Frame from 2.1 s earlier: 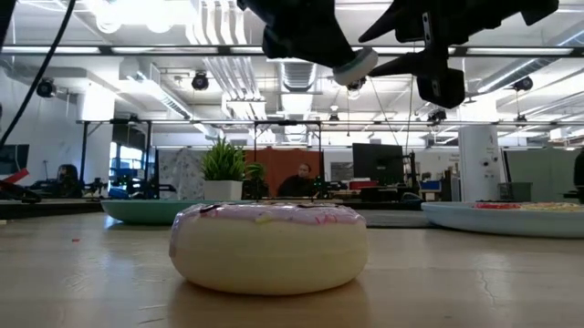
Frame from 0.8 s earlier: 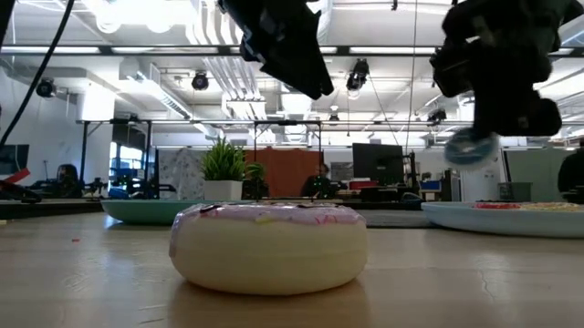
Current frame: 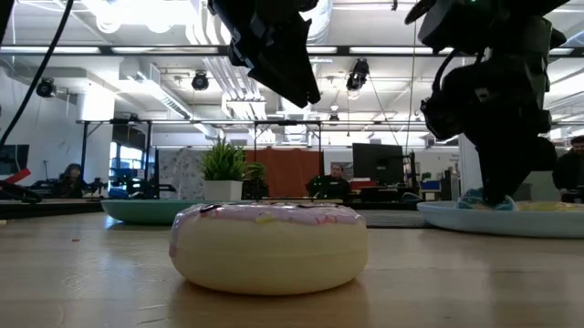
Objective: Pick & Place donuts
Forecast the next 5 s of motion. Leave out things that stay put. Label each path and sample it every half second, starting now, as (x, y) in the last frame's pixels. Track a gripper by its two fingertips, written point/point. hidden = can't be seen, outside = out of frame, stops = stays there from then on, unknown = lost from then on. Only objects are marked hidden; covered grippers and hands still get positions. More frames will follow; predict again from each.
large donut with dark frosting: hidden hidden hidden hidden hidden hidden hidden (369, 131) (276, 113) (232, 98) (217, 101)
robot's left gripper: (303, 100)/(312, 98) (299, 102)/(308, 100) (263, 116)/(265, 117) (232, 118)/(231, 118) (197, 120)/(196, 120) (179, 107)/(178, 103) (168, 111)/(165, 109) (165, 95)/(158, 91) (207, 70)/(196, 81) (228, 72)/(218, 87) (214, 91)/(205, 103)
robot's right gripper: (493, 207)/(494, 208) (478, 195)/(483, 199) (531, 124)/(505, 132) outside outside outside outside (353, 136)/(356, 141) (284, 118)/(286, 122) (234, 107)/(236, 111) (230, 97)/(232, 101)

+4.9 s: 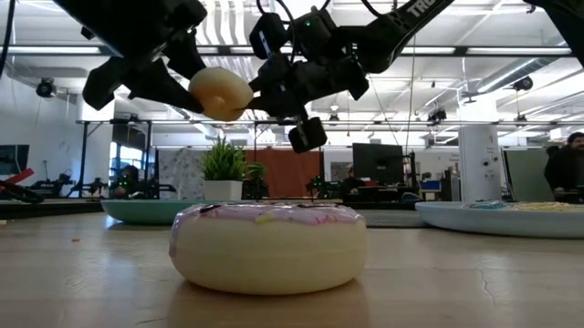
large donut with dark frosting: (221, 94) (201, 127) (171, 178) (161, 189) (157, 192) (154, 196) stops
lilac frosted donut with sprinkles: (268, 248) (268, 248) (268, 248) (268, 248) (268, 248) (268, 248) (268, 248) (268, 248) (268, 248) (265, 243) (232, 185)
robot's left gripper: (215, 90)/(203, 105) (195, 118)/(194, 119) (154, 185)/(150, 189) (157, 172)/(143, 184) (145, 179)/(131, 191) (116, 173)/(110, 180) (110, 118)/(110, 114) (68, 97)/(75, 85) (81, 95)/(85, 85) (86, 92)/(84, 85) (68, 44)/(68, 30)
robot's right gripper: (230, 97)/(232, 101) (232, 116)/(243, 136) (255, 102)/(278, 134) (261, 99)/(285, 132) (267, 105)/(291, 137) (317, 103)/(334, 142) (345, 146)/(345, 187) (312, 187)/(310, 219) (252, 183)/(269, 211) (273, 241)/(284, 252) (217, 173)/(218, 174)

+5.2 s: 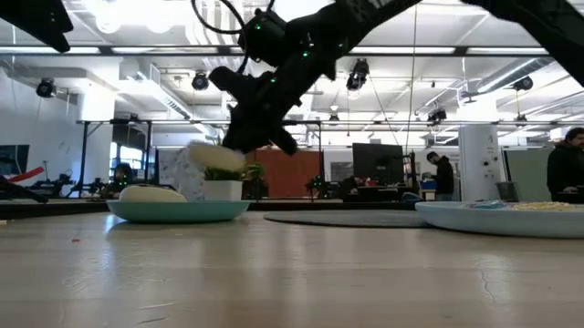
lilac frosted donut with sprinkles: (216, 157) (213, 200) (217, 206) stops
pink frosted donut: hidden hidden hidden hidden hidden hidden hidden (163, 151) (181, 178) (183, 182) (178, 179)
robot's left gripper: (68, 42)/(71, 26) (78, 46)/(87, 31) (79, 48)/(88, 34) (66, 65)/(71, 53) outside outside (27, 202)/(24, 201) (177, 142)/(178, 142) (179, 187)/(179, 187) (175, 175)/(181, 178) (170, 173)/(176, 175)
robot's right gripper: (219, 160)/(221, 161) (217, 205)/(221, 206) (225, 189)/(237, 191) (237, 151)/(243, 155) (301, 126)/(306, 134) (323, 137)/(327, 146) (327, 127)/(331, 136) (343, 119)/(350, 128) stops

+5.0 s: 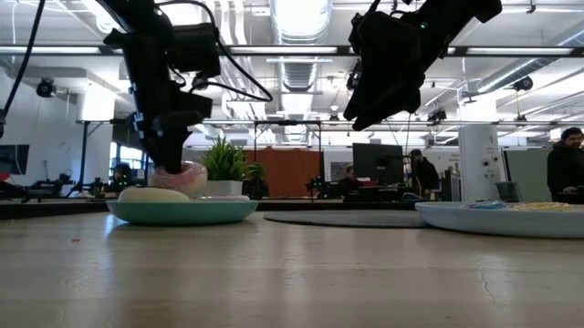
pink frosted donut: (178, 179) (183, 177) (185, 172) (189, 159) (191, 169) (186, 174) (189, 194) stops
robot's left gripper: (170, 173)/(176, 175) (179, 170)/(183, 172) (180, 169)/(182, 170) (187, 148)/(190, 148) (186, 164)/(189, 164) (184, 164)/(187, 165) (181, 161)/(186, 163) (170, 125)/(170, 121) (149, 76)/(145, 53) (189, 22)/outside (162, 40)/(142, 3)
robot's right gripper: (346, 120)/(354, 129) (321, 102)/(333, 123) (239, 115)/(244, 129) (197, 126)/(199, 131) (202, 136)/(203, 139) (202, 161)/(204, 164) (202, 156)/(203, 159) (203, 108)/(204, 112) (329, 86)/(329, 89) outside outside/(464, 3)

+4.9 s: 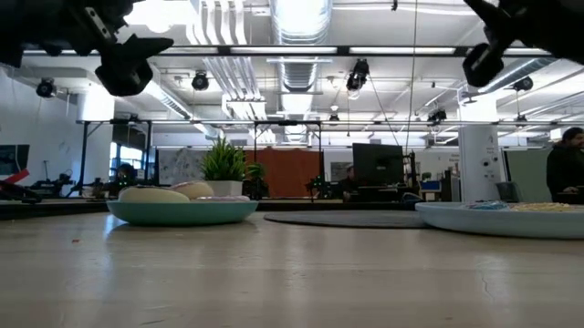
robot's left gripper: (169, 34)/outside (141, 74)/(121, 38) (129, 95)/(106, 62) (127, 105)/(105, 72) (127, 105)/(105, 72) (127, 105)/(105, 72) (127, 105)/(105, 73) (128, 101)/(105, 69) (156, 109)/(149, 95) (147, 89)/(130, 75) (147, 90)/(130, 72)
robot's right gripper: outside (460, 29)/(458, 33) (461, 32)/(458, 36) outside (475, 31)/(472, 33) (472, 61)/(470, 62) stops

